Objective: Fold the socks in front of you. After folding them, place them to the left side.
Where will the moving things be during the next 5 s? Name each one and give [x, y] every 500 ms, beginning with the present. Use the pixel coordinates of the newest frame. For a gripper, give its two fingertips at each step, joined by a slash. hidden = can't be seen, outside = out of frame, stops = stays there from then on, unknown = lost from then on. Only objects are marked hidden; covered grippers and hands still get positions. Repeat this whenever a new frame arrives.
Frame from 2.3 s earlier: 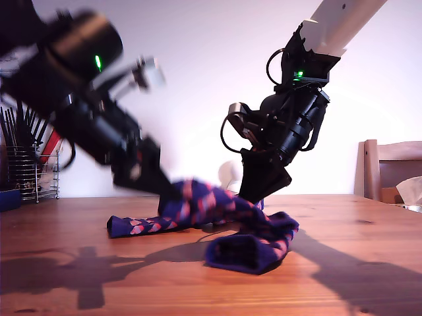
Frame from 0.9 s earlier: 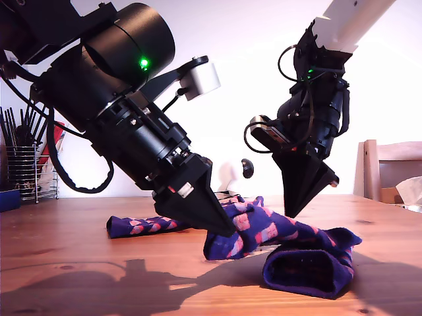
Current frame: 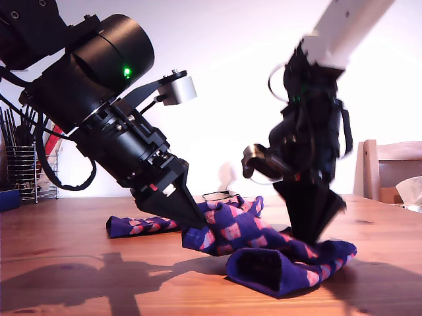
purple sock with pink diamonds: [274, 250] [256, 238] [239, 225] [253, 237] [267, 253] [268, 241] [268, 242] [267, 248] [264, 252] stops
robot's left gripper: [204, 223]/[204, 223] [189, 221]/[190, 221] [213, 162]/[214, 162] [238, 207]/[239, 207] [276, 283]/[277, 284] [261, 203]/[274, 204] [261, 210]/[275, 206] [253, 143]/[267, 133] [265, 191]/[265, 191] [269, 178]/[269, 178] [281, 217]/[281, 218]
robot's right gripper: [302, 258]/[303, 259] [246, 239]/[246, 239] [245, 239]/[245, 239] [258, 240]/[258, 240] [259, 237]/[260, 237] [260, 237]/[260, 237] [260, 237]/[260, 237] [260, 236]/[260, 237] [252, 228]/[257, 230] [243, 193]/[243, 193] [269, 177]/[269, 177]

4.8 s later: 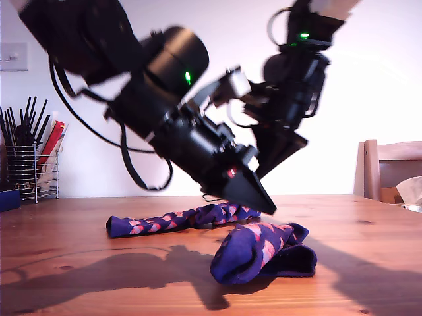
purple sock with pink diamonds: [264, 253] [259, 253] [236, 251] [186, 247] [122, 244] [64, 241] [30, 237] [25, 239] [20, 241] stops
robot's left gripper: [277, 209]/[278, 209] [277, 251]/[277, 251] [236, 253]/[236, 253] [198, 253]/[198, 253] [142, 254]/[142, 254] [70, 248]/[70, 248] [34, 243]/[34, 243] [33, 199]/[34, 199] [66, 171]/[71, 169] [87, 188]/[108, 173] [93, 211]/[115, 196]
robot's right gripper: [257, 181]/[258, 181] [261, 170]/[261, 170] [259, 169]/[260, 169] [264, 168]/[264, 168] [268, 167]/[268, 167] [267, 167]/[268, 167] [259, 166]/[260, 167] [256, 166]/[257, 166] [253, 166]/[253, 167] [246, 167]/[247, 167] [242, 166]/[242, 166]

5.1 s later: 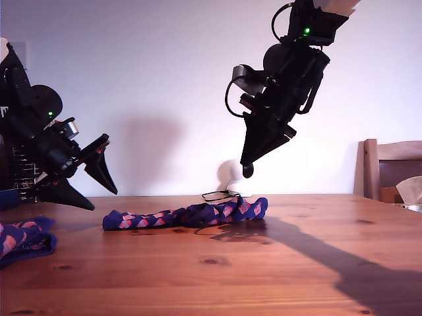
purple sock with pink diamonds: [189, 216] [190, 216] [191, 216] [193, 216] [198, 215] [202, 215] [192, 213] [179, 209] [160, 207] [146, 207] [140, 198]
robot's left gripper: [96, 209]/[117, 194] [113, 212]/[134, 197] [110, 217]/[132, 201] [120, 216]/[141, 200] [124, 221]/[137, 211] [136, 216]/[137, 216] [125, 201]/[126, 201] [113, 188]/[114, 188] [103, 153]/[103, 153] [96, 152]/[96, 152] [66, 153]/[66, 152]
robot's right gripper: [242, 166]/[242, 166] [241, 165]/[241, 165] [241, 165]/[241, 165] [241, 165]/[241, 165] [241, 165]/[241, 165] [245, 167]/[245, 167] [244, 166]/[244, 166] [244, 205]/[244, 205] [238, 205]/[239, 205] [221, 226]/[221, 226] [223, 227]/[223, 227]

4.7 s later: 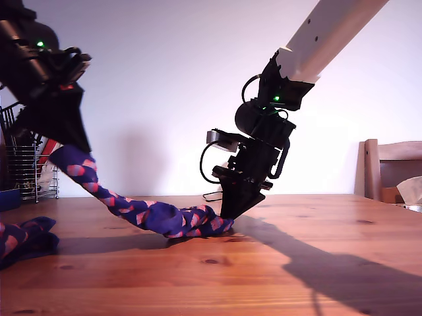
purple sock with pink diamonds: [143, 208] [138, 192] [131, 197] [148, 211] [163, 215] [168, 213] [172, 211] stops
robot's left gripper: [87, 154]/[88, 153] [66, 139]/[66, 138] [73, 132]/[74, 132] [101, 171]/[102, 170] [113, 171]/[114, 171] [114, 171]/[114, 170] [115, 170]/[115, 170] [115, 170]/[115, 170] [116, 169]/[117, 169] [115, 169]/[116, 169] [116, 163]/[117, 162]
robot's right gripper: [223, 227]/[223, 227] [221, 228]/[222, 228] [213, 231]/[214, 231] [237, 231]/[238, 231] [257, 218]/[257, 218] [227, 191]/[228, 191] [178, 192]/[179, 192] [187, 196]/[187, 196] [188, 216]/[188, 216] [188, 236]/[189, 236] [188, 236]/[188, 236]

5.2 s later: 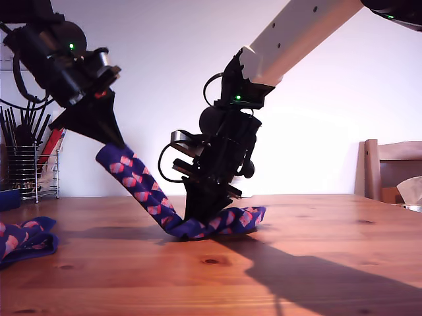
purple sock with pink diamonds: [174, 209] [178, 205] [182, 203] [184, 203] [186, 202] [185, 198] [183, 198] [177, 197] [170, 196] [164, 196] [163, 196]
robot's left gripper: [120, 150]/[120, 149] [149, 138]/[149, 138] [153, 138]/[153, 138] [153, 138]/[153, 138] [151, 140]/[151, 139] [151, 131]/[152, 130] [149, 133]/[149, 132] [148, 133]/[149, 133] [149, 133]/[149, 132] [165, 125]/[166, 125] [176, 124]/[176, 124]
robot's right gripper: [186, 235]/[186, 235] [177, 235]/[177, 235] [184, 216]/[184, 216] [222, 215]/[222, 215] [247, 198]/[248, 198] [263, 197]/[264, 197] [245, 197]/[246, 197] [249, 211]/[250, 211] [248, 224]/[249, 224] [217, 226]/[217, 226] [202, 225]/[202, 225]

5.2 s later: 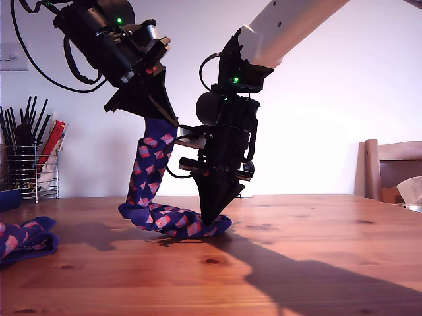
purple sock with pink diamonds: [163, 196] [170, 204] [171, 204] [174, 205] [177, 207] [183, 209] [187, 211] [199, 215] [205, 216] stops
robot's left gripper: [177, 126]/[178, 125] [190, 152]/[191, 151] [197, 153]/[198, 153] [200, 159]/[201, 159] [207, 164]/[207, 164] [215, 171]/[215, 171] [225, 175]/[225, 175] [236, 209]/[236, 209] [240, 207]/[252, 209] [267, 167]/[280, 164] [244, 170]/[244, 170]
robot's right gripper: [203, 226]/[204, 226] [212, 225]/[213, 225] [207, 224]/[208, 225] [220, 220]/[221, 220] [232, 210]/[232, 210] [272, 186]/[272, 186] [281, 183]/[281, 183] [280, 178]/[280, 178] [279, 177]/[280, 177] [279, 177]/[279, 177] [272, 176]/[272, 176]

